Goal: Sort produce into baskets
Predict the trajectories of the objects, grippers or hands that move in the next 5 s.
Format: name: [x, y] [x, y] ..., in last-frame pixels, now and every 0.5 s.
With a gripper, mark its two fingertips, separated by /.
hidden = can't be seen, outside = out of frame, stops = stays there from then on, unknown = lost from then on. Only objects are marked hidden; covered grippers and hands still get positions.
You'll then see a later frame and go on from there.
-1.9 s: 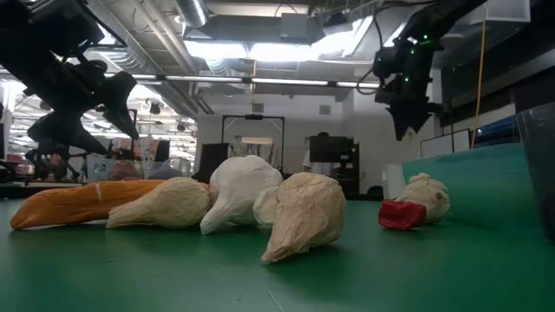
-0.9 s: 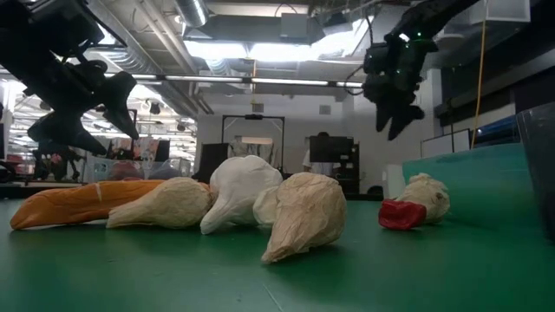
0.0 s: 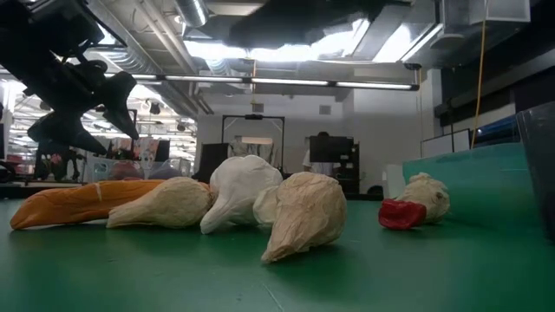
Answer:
red chili pepper: hidden hidden hidden hidden hidden hidden [277, 101] [384, 101] [490, 101] hidden hidden
robot's right gripper: [232, 17]/[227, 30] [176, 96]/[174, 99] [168, 167]/[163, 162] [172, 194]/[167, 188] [176, 197]/[174, 194] [190, 141]/[188, 143] [275, 79]/[272, 83] [393, 78]/[394, 77] [482, 94]/[494, 95] outside outside

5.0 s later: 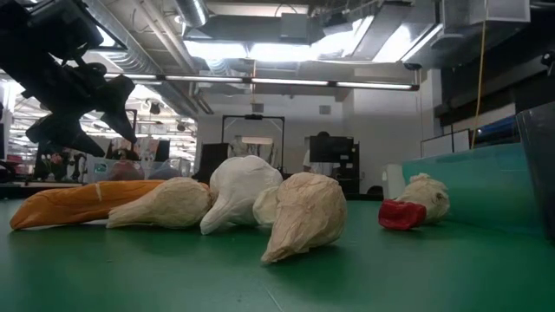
robot's right gripper: outside outside outside outside/[470, 12] [393, 64]/[391, 82] [379, 135]/[371, 143] [385, 157]/[375, 162] [393, 154]/[381, 164] [396, 179]/[386, 183] [416, 194]/[405, 198] [410, 197]/[406, 198]

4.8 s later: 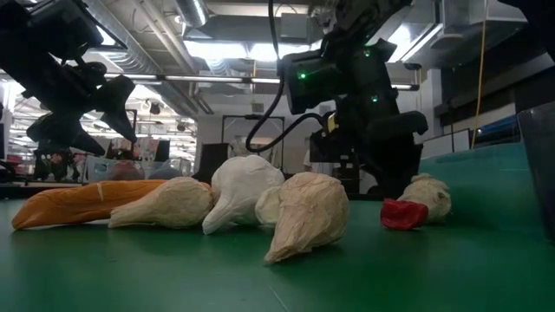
robot's right gripper: [414, 196]/[406, 198] [391, 193]/[391, 193] [407, 159]/[399, 161] [413, 174]/[413, 174] [408, 175]/[408, 176] [424, 180]/[423, 180] [390, 187]/[390, 188] [377, 145]/[377, 145] [422, 180]/[421, 180] [318, 166]/[318, 166] [340, 150]/[335, 155]

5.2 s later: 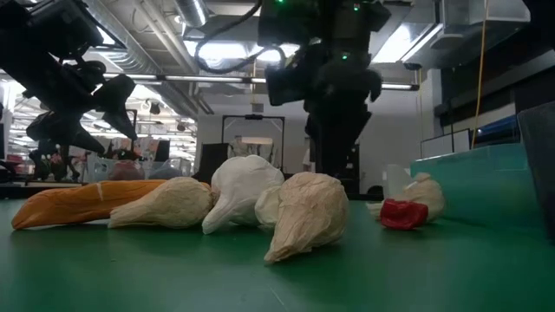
green pepper: hidden hidden [342, 207] [344, 203] [366, 158] [435, 85] hidden hidden hidden hidden hidden
robot's right gripper: [327, 162]/[324, 167] [326, 185]/[332, 184] [337, 200]/[342, 199] [338, 197]/[340, 196] [368, 155]/[366, 157] [427, 61]/[425, 65] [551, 95]/[552, 97] outside outside outside outside

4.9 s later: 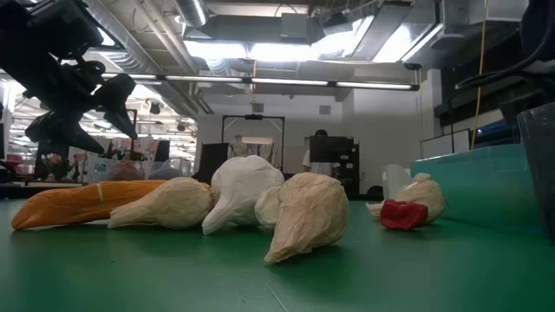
robot's right gripper: outside outside [553, 109]/[533, 113] outside/[431, 11] [391, 66]/[377, 86] [383, 125]/[366, 148] [387, 179]/[372, 187] [385, 183]/[375, 190] [384, 208]/[378, 206] [373, 198]/[371, 198] [396, 165]/[393, 167]

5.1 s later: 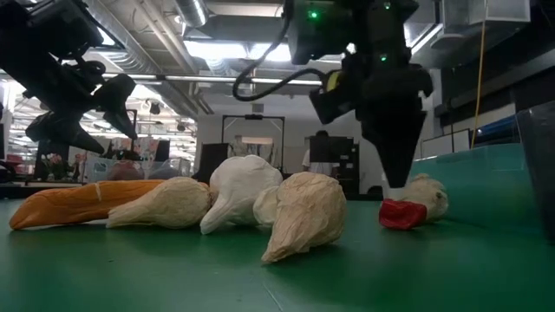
beige garlic bulb: [421, 199] [427, 199] [431, 199] [432, 198] [413, 176] [395, 155] [386, 133] [385, 117] [402, 133] [411, 155] hidden
robot's right gripper: [403, 165]/[400, 168] [394, 190]/[400, 189] [398, 193]/[401, 193] [389, 192]/[389, 192] [348, 165]/[348, 165] [349, 139]/[349, 139] [346, 124]/[346, 124] [365, 111]/[365, 111] [386, 123]/[386, 123] [398, 156]/[398, 156] [403, 164]/[403, 164]

